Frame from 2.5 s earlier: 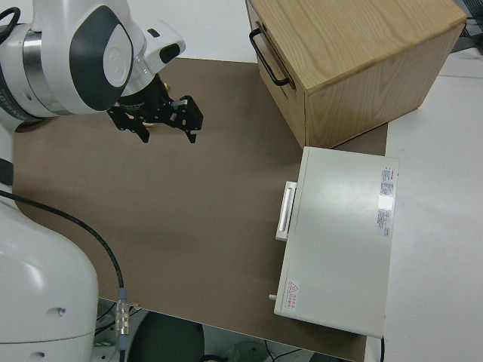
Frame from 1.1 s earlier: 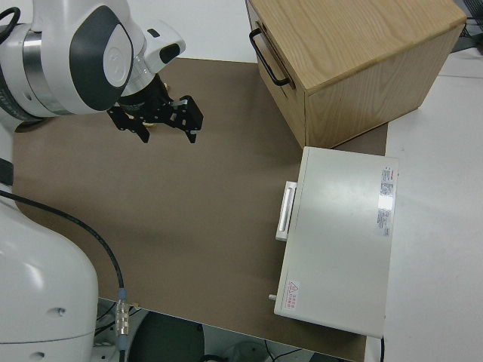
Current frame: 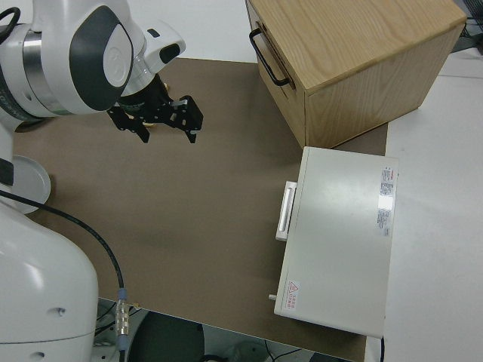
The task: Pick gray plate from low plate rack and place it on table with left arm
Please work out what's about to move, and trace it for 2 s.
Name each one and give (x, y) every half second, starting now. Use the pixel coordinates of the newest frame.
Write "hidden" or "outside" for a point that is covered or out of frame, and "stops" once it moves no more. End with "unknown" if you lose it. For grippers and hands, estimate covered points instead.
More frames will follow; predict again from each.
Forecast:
gray plate: (22, 185) (30, 190) (36, 194) stops

